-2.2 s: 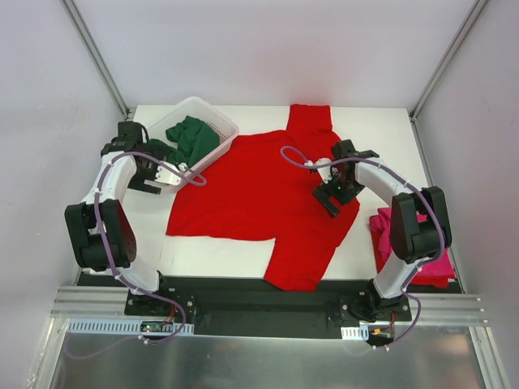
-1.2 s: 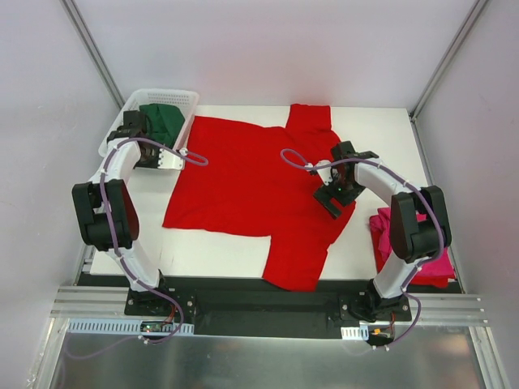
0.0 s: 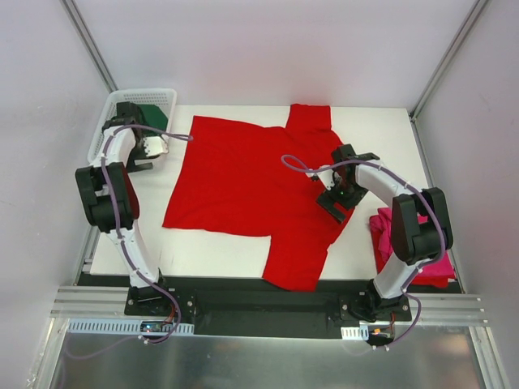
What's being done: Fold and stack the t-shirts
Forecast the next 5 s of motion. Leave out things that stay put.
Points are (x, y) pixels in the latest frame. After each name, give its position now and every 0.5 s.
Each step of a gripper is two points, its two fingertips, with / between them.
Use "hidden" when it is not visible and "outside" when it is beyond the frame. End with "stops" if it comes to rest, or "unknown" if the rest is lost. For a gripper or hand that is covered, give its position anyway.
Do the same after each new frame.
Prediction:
robot's left gripper: (117, 145)/(122, 171) (151, 135)/(165, 166) (192, 164)/(207, 179) (189, 157)/(207, 171) (189, 174)/(207, 188) (184, 182)/(202, 198) (186, 182)/(204, 198) (188, 176)/(206, 193) (204, 136)/(223, 153) (204, 146)/(220, 163) (200, 138)/(215, 157)
robot's right gripper: (339, 222)/(354, 204) (333, 216)/(349, 200) (318, 202)/(334, 186) (318, 210)/(334, 196) (323, 218)/(339, 203) (325, 228)/(340, 213) (337, 227)/(351, 210) (331, 211)/(346, 195) (332, 184)/(349, 170) (332, 184)/(349, 171) (336, 178)/(353, 164)

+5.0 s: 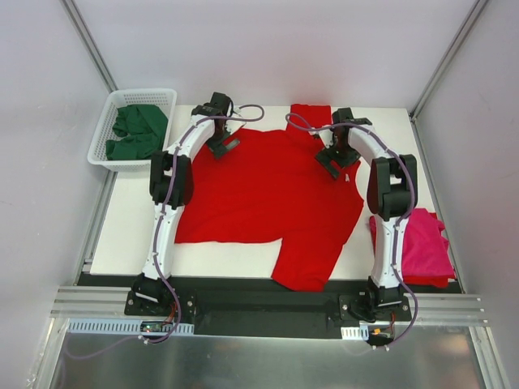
red t-shirt: (274, 193) (273, 192) (275, 192) (276, 192) (276, 190) (273, 184) stops
robot's left gripper: (200, 138)/(215, 157) (199, 137)/(214, 157) (197, 143)/(212, 162) (199, 136)/(214, 156) (203, 130)/(215, 151) (199, 119)/(208, 142) (199, 118)/(208, 141) (196, 133)/(211, 156) (205, 170)/(221, 189) (202, 188)/(219, 200) (202, 194)/(219, 206)
robot's right gripper: (336, 178)/(353, 164) (339, 174)/(355, 158) (341, 170)/(356, 153) (342, 169)/(357, 152) (339, 169)/(354, 152) (338, 167)/(352, 149) (337, 162)/(351, 144) (342, 161)/(360, 143) (333, 186)/(351, 172) (333, 194)/(350, 184) (331, 217)/(346, 206)

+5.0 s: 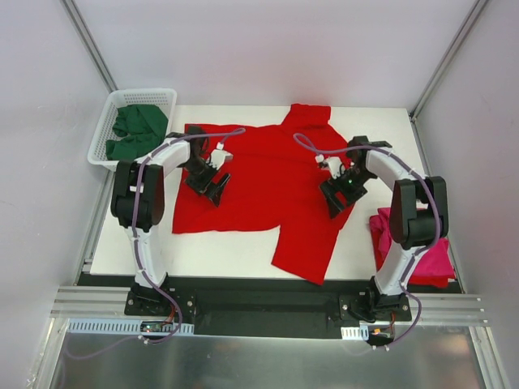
red t-shirt: (270, 185) (270, 185) (270, 187) (269, 189) (268, 192) (268, 192) (268, 192) (278, 193) stops
robot's left gripper: (202, 194)/(219, 206) (202, 196)/(219, 207) (206, 204)/(222, 213) (205, 218)/(221, 225) (198, 198)/(216, 209) (198, 183)/(217, 194) (195, 185)/(214, 198) (195, 185)/(214, 197) (195, 145)/(213, 161) (195, 146)/(207, 167) (191, 140)/(201, 163)
robot's right gripper: (331, 217)/(346, 206) (325, 232)/(337, 218) (325, 237)/(336, 222) (327, 241)/(337, 227) (326, 223)/(336, 206) (328, 182)/(345, 169) (329, 173)/(345, 159) (341, 172)/(358, 157) stops

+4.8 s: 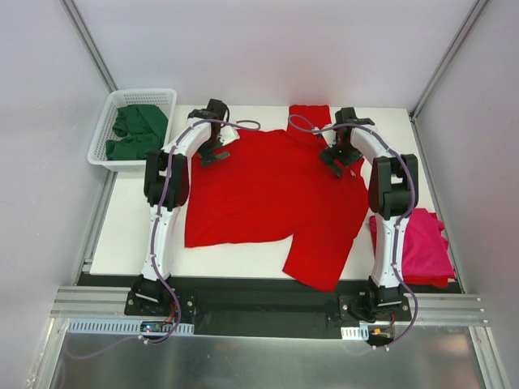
red t-shirt: (281, 193) (281, 192) (276, 187) stops
robot's left gripper: (192, 143)/(202, 165) (191, 139)/(200, 162) (189, 131)/(197, 155) (188, 126)/(196, 150) (190, 136)/(208, 159) (190, 210)/(203, 234) (191, 208)/(204, 231) (189, 208)/(203, 231) stops
robot's right gripper: (339, 177)/(356, 162) (344, 167)/(361, 151) (345, 171)/(363, 155) (346, 167)/(366, 151) (334, 206)/(350, 187) (339, 256)/(351, 232) (334, 275)/(336, 248) (329, 289)/(323, 262) (330, 293)/(320, 268) (321, 276)/(319, 271) (319, 281)/(319, 281)

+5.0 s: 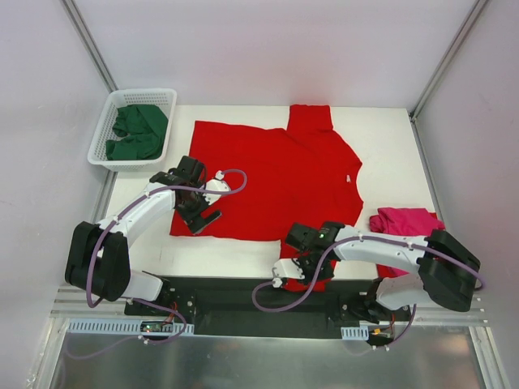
red t-shirt: (273, 189) (273, 189) (273, 186) (272, 182) (272, 180) (271, 176) (270, 174) (270, 173) stops
robot's left gripper: (186, 207)/(200, 230) (186, 207)/(200, 230) (186, 207)/(200, 230) (186, 209)/(200, 232) (177, 213)/(187, 239) (176, 217)/(186, 243) (177, 218)/(187, 243) (177, 217)/(187, 242) (174, 210)/(186, 236) (172, 213)/(184, 240) (172, 217)/(180, 244)
robot's right gripper: (318, 280)/(318, 280) (316, 274)/(316, 274) (316, 253)/(316, 253) (318, 230)/(318, 230) (313, 219)/(313, 219) (312, 203)/(312, 203) (318, 189)/(318, 189) (321, 183)/(321, 183) (322, 177)/(322, 177) (324, 170)/(324, 170) (325, 169)/(325, 169)

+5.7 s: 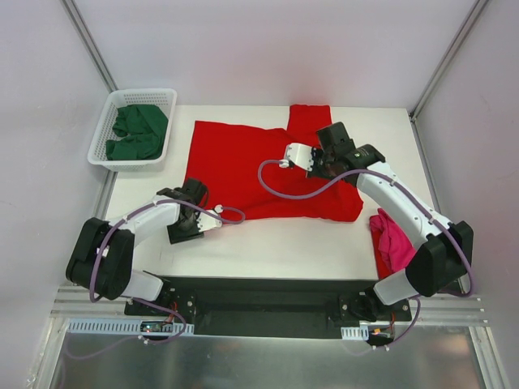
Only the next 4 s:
robot's left gripper: (172, 228)/(174, 241) (173, 227)/(176, 240) (178, 229)/(179, 240) (178, 233)/(178, 234) (175, 203)/(176, 204) (177, 190)/(177, 191) (179, 184)/(180, 185) (183, 176)/(183, 177) (186, 172)/(186, 173)
robot's right gripper: (326, 169)/(326, 169) (326, 169)/(326, 169) (326, 169)/(326, 169) (327, 168)/(327, 168) (328, 171)/(328, 171) (336, 176)/(336, 176) (337, 176)/(337, 176) (341, 175)/(341, 175) (343, 171)/(343, 171)

